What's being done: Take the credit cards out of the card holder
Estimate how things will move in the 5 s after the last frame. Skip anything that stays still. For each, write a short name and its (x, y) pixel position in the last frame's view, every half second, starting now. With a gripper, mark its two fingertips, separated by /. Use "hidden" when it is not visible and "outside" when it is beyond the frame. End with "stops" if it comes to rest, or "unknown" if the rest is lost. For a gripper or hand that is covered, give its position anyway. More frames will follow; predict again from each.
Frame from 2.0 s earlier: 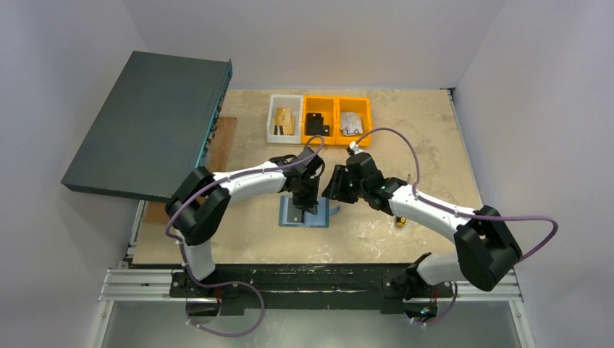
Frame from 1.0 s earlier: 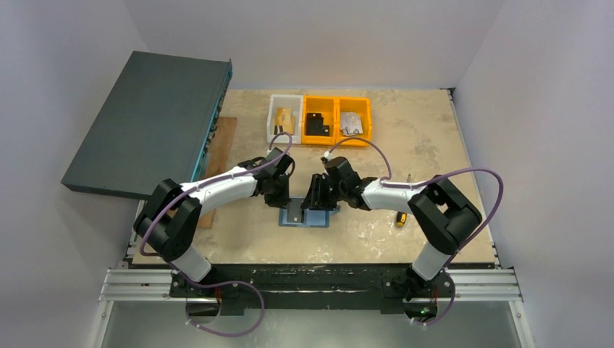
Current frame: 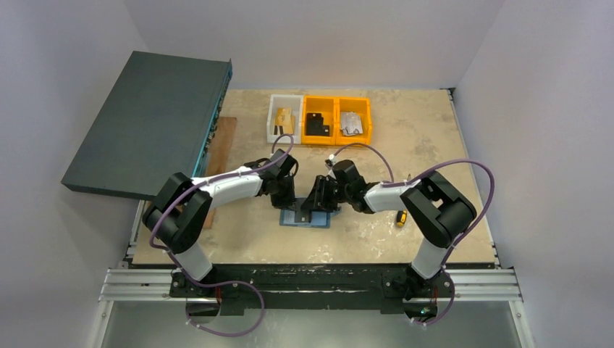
black credit card: (302, 211) (304, 211) (304, 211) (307, 210) (310, 210) (310, 210) (315, 207) (323, 199) (318, 168) (316, 142) (318, 127)
robot's left gripper: (296, 209)/(296, 209) (297, 209)/(297, 209) (297, 209)/(297, 209) (297, 209)/(297, 209) (298, 209)/(298, 209) (299, 209)/(299, 209) (299, 209)/(299, 209) (298, 209)/(298, 209) (281, 197)/(306, 194) (263, 193)/(290, 193) (255, 195)/(283, 197)
robot's right gripper: (303, 207)/(307, 208) (309, 207)/(312, 209) (310, 210)/(310, 210) (315, 209)/(315, 209) (316, 207)/(318, 209) (312, 209)/(312, 209) (322, 207)/(322, 207) (325, 201)/(325, 201) (322, 184)/(322, 184) (318, 130)/(318, 130) (314, 122)/(314, 122)

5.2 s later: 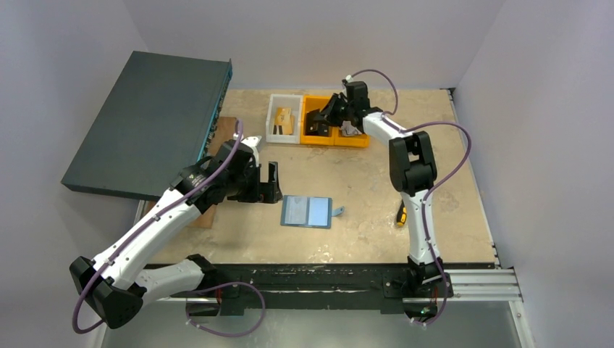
robot's left gripper: (254, 195)/(282, 196) (254, 195)/(282, 196) (251, 193)/(279, 193) (246, 195)/(274, 193) (247, 201)/(275, 198) (251, 203)/(278, 200) (266, 209)/(288, 206) (288, 211)/(295, 210) (294, 213)/(298, 212) (298, 213)/(298, 213) (304, 213)/(304, 213)
robot's right gripper: (314, 118)/(314, 118) (309, 108)/(320, 114) (305, 120)/(326, 127) (289, 200)/(311, 199) (292, 208)/(306, 207) (295, 209)/(303, 209) (303, 207)/(304, 207) (301, 207)/(301, 207) (301, 207)/(301, 207) (300, 206)/(305, 207) (305, 193)/(317, 194)

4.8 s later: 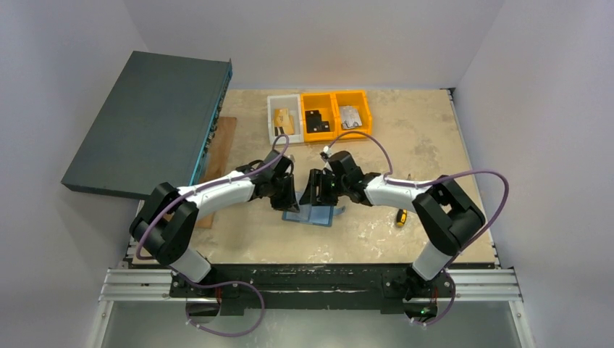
robot's left gripper: (299, 211)/(299, 211) (311, 210)/(312, 209) (319, 213)/(327, 212) (319, 215)/(329, 214) (296, 200)/(303, 200) (292, 208)/(294, 208) (295, 209)/(295, 209) stops
robot's right gripper: (301, 202)/(311, 203) (320, 186)/(333, 189) (329, 188)/(342, 191) (330, 190)/(343, 193) (320, 193)/(329, 195) (309, 206)/(314, 207) (305, 205)/(309, 206) (303, 204)/(308, 205) (305, 205)/(309, 208) (310, 207)/(310, 208) (312, 207)/(312, 207)

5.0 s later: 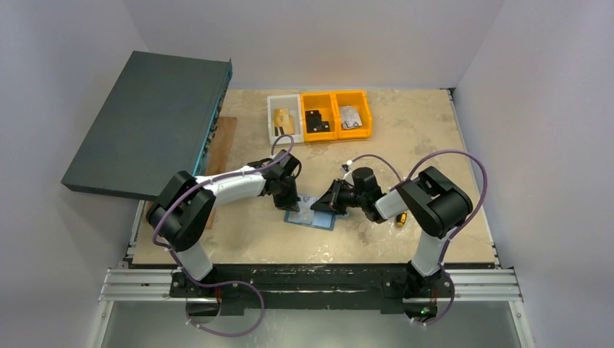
silver credit card: (306, 210) (309, 209) (309, 209) (311, 209) (314, 209) (316, 209) (322, 209) (323, 200) (333, 155) (346, 124) (350, 117)
robot's left gripper: (298, 210)/(298, 210) (299, 209)/(299, 209) (299, 209)/(299, 209) (299, 209)/(299, 209) (299, 209)/(299, 209) (299, 210)/(299, 210) (297, 211)/(297, 211) (289, 212)/(289, 212) (272, 192)/(296, 189) (264, 192)/(289, 193) (263, 193)/(288, 194)
robot's right gripper: (312, 207)/(312, 207) (315, 206)/(315, 206) (315, 203)/(316, 204) (320, 203)/(320, 203) (319, 204)/(321, 206) (319, 206)/(319, 206) (326, 205)/(326, 205) (327, 195)/(327, 195) (337, 155)/(337, 155) (363, 105)/(363, 105) (355, 111)/(355, 111)

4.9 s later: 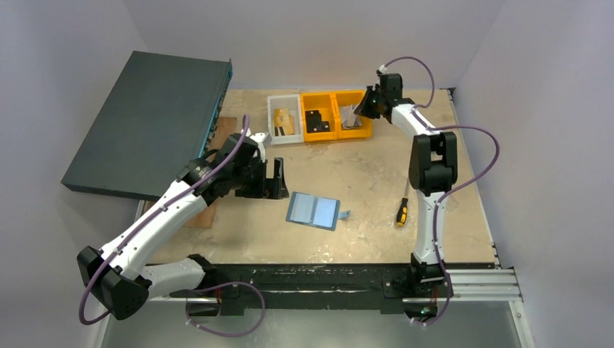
blue card holder: (313, 211) (313, 211) (313, 211) (313, 211) (311, 211) (304, 211) stops
robot's left gripper: (263, 193)/(288, 194) (263, 194)/(288, 195) (259, 195)/(284, 195) (255, 202)/(281, 200) (256, 206)/(281, 202) (258, 212)/(282, 207) (278, 215)/(284, 213) (284, 218)/(288, 217) (288, 216)/(291, 215) (292, 215)/(293, 215) (295, 214)/(295, 214)
robot's right gripper: (356, 110)/(356, 110) (347, 100)/(365, 109) (317, 138)/(341, 144) (296, 194)/(316, 196) (300, 204)/(313, 205) (298, 205)/(300, 205) (296, 207)/(296, 207) (297, 207)/(297, 207) (294, 207)/(297, 207) (293, 206)/(304, 208) (308, 198)/(321, 201)

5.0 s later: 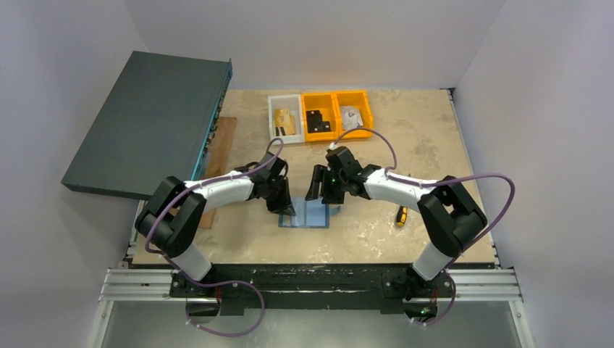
robot's left gripper: (295, 214)/(295, 214) (300, 211)/(300, 211) (310, 208)/(311, 208) (312, 208)/(321, 206) (303, 205)/(314, 203) (268, 199)/(283, 195) (257, 210)/(273, 206) (258, 212)/(273, 207) (268, 212)/(280, 209) (280, 212)/(289, 209) (288, 211)/(290, 211)
robot's right gripper: (307, 198)/(320, 201) (326, 205)/(329, 206) (322, 204)/(325, 204) (321, 204)/(324, 204) (323, 198)/(333, 199) (299, 195)/(311, 194) (289, 203)/(300, 202) (291, 205)/(298, 203) stops

